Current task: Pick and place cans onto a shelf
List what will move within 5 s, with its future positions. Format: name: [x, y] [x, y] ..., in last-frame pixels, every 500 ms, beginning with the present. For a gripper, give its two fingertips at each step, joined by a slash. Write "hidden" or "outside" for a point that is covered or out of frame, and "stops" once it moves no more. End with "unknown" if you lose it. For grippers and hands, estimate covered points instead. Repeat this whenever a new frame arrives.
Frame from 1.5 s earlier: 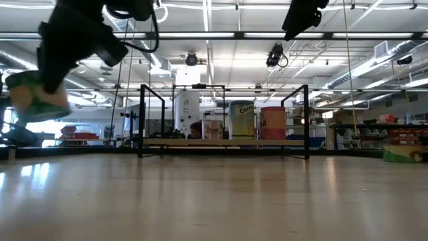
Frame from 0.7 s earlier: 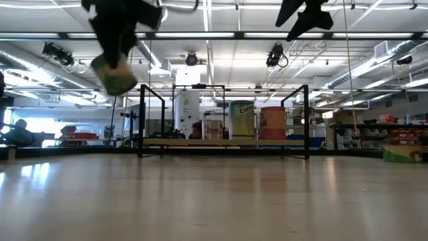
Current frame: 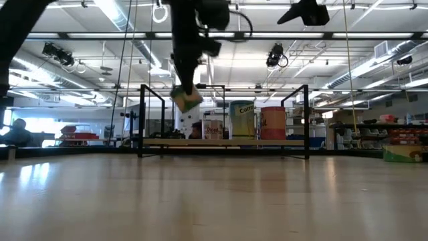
green can with yellow fruit label: [187, 98] [195, 108] [203, 117] [205, 123] [203, 125] [200, 128] [200, 128] [205, 128] stops
robot's left gripper: [188, 92]/[189, 94] [202, 114]/[208, 117] [204, 113]/[211, 117] [205, 114]/[211, 117] [204, 114]/[212, 117] [187, 100]/[192, 102] [181, 123]/[181, 123] [186, 121]/[186, 122] [194, 99]/[194, 99] [212, 47]/[212, 46] [226, 12]/[226, 12]
robot's right gripper: [268, 1]/[278, 23] outside/[289, 2] outside/[287, 3] outside/[288, 3] outside/[288, 3] outside/[286, 6] outside/[285, 9] outside/[284, 10] outside/[280, 20] outside/[267, 10] outside

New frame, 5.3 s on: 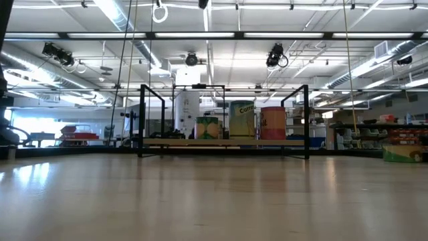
teal tuna can: hidden hidden hidden hidden hidden hidden [299, 161] [276, 159] [276, 159] [276, 159] [273, 147]
robot's left gripper: outside outside outside outside outside outside outside outside [235, 17]/outside [245, 131]/[259, 132] [272, 154]/[289, 165]
robot's right gripper: outside outside outside outside outside outside [306, 147]/[306, 147] [346, 42]/[346, 42] [370, 28]/[370, 28] [381, 45]/[380, 45] [384, 43]/[384, 44]

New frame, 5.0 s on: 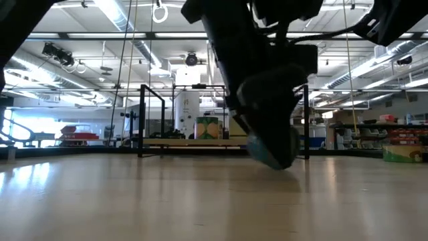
teal tuna can: [273, 147] [312, 147] [310, 147] [310, 147] [299, 147] [187, 64] [182, 96] [177, 109] [172, 122] [168, 129] [170, 129]
robot's left gripper: [272, 154]/[289, 165] [284, 135]/[312, 137] [278, 131]/[311, 126] [290, 141]/[340, 123] [298, 154]/[321, 149] [184, 79]/[193, 83] [183, 94]/[182, 103] [164, 103]/[164, 113] [167, 126]/[166, 137] [163, 125]/[161, 140] [160, 124]/[160, 137]
robot's right gripper: [384, 43]/[384, 44] [392, 41]/[392, 42] [382, 73]/[382, 73] [388, 79]/[387, 79] [387, 79]/[387, 79] [390, 72]/[390, 73] [370, 64]/[370, 64] [351, 71]/[351, 72] [337, 75]/[337, 75] [330, 67]/[331, 69] [329, 63]/[331, 68]

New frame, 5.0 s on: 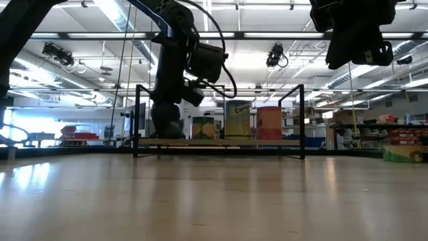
robot's left gripper: [160, 124]/[160, 137] [155, 123]/[156, 135] [164, 109]/[165, 112] [179, 118]/[179, 118] [178, 131]/[178, 131] [181, 132]/[181, 132] [181, 128]/[181, 128] [195, 103]/[194, 103] [207, 110]/[204, 110] [210, 123]/[208, 122] [208, 124]/[210, 122]
robot's right gripper: [329, 63]/[331, 68] [327, 62]/[331, 68] [322, 66]/[325, 72] [312, 58]/[315, 65] [306, 55]/[309, 62] [297, 45]/[300, 53] [285, 54]/[287, 60] [269, 65]/[272, 69] [269, 69]/[271, 73] [270, 26]/[273, 33] [269, 8]/[271, 16]

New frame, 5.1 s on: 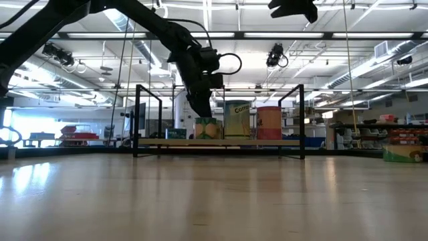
yellow and green mushroom can: [403, 153] [403, 153] [403, 153] [403, 153] [403, 153] [403, 153] [403, 153] [403, 153] [401, 153] [394, 153] [393, 146]
robot's left gripper: [210, 123]/[212, 121] [218, 110]/[223, 107] [219, 117]/[219, 117] [212, 125]/[213, 125] [209, 126]/[209, 126] [209, 103]/[209, 103] [214, 22]/[215, 22] outside outside outside outside
robot's right gripper: [269, 9]/[271, 16] [269, 10]/[272, 18] [276, 22]/[278, 26] [276, 22]/[278, 27] [276, 21]/[278, 26] [293, 39]/[293, 43] [357, 61]/[364, 67] [364, 98]/[405, 96] [357, 109]/[394, 109] [354, 145]/[384, 150] [366, 150]/[375, 152]

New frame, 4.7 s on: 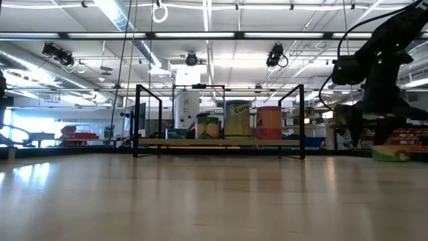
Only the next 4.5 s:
yellow and green mushroom can: [391, 153] [394, 141] [391, 120] [311, 90] [223, 123] [193, 151] [191, 154] [192, 155] [194, 155] [197, 155]
robot's left gripper: outside outside outside outside outside outside outside outside [178, 110]/[166, 100] [192, 147]/[186, 152]
robot's right gripper: [357, 147]/[379, 152] [369, 150]/[370, 151] [373, 118]/[373, 118] [331, 63]/[331, 63] [208, 116]/[208, 116] [212, 147]/[208, 147] [269, 47]/[254, 54] outside outside/[393, 4] [391, 1]/[374, 16]

